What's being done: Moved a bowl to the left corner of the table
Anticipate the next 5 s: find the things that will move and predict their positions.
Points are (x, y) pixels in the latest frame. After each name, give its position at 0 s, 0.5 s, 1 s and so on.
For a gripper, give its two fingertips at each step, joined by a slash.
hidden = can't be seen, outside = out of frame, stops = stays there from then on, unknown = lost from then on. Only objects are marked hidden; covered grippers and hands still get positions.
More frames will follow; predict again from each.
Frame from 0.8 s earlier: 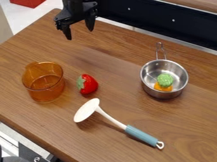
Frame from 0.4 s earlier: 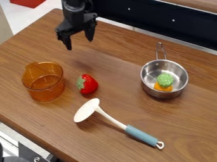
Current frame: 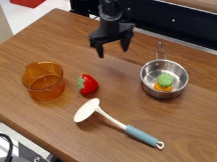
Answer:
small steel pan with wire handle: (164, 78) (164, 78) (164, 78) (164, 78) (164, 78) (160, 71) (154, 65) (134, 53) (114, 41) (107, 37) (110, 38)
orange and green toy vegetable: (164, 83) (164, 83) (164, 83) (166, 83) (166, 83) (165, 75) (160, 67) (142, 53) (123, 40) (117, 34) (120, 34)
black robot gripper: (101, 57)/(125, 51) (112, 56)/(138, 50) (126, 68)/(154, 65) (130, 80)/(157, 79) (129, 84)/(151, 83) (135, 79)/(144, 77) (135, 73)/(140, 71) (120, 63)/(124, 60) (106, 52)/(109, 50) (101, 50)/(105, 44) (103, 52)/(107, 43)

